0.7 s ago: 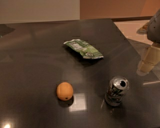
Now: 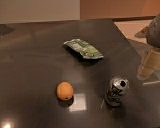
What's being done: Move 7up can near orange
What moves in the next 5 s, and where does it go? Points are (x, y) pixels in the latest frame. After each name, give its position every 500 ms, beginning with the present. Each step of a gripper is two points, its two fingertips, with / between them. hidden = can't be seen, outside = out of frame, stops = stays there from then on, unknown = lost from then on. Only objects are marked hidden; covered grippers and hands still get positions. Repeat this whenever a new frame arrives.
green and silver 7up can: (117, 91) (117, 91) (117, 91) (117, 91) (117, 91) (116, 92) (114, 90) (108, 87) (97, 84) (89, 83) (86, 84)
robot gripper: (135, 36)/(140, 79) (129, 46)/(141, 90) (123, 53)/(138, 99) (116, 59)/(135, 106) (110, 64)/(131, 114) (109, 75)/(120, 106) (106, 77)/(114, 98) (100, 75)/(107, 93) (90, 72)/(95, 90) (81, 71)/(85, 88) (78, 73)/(82, 90)

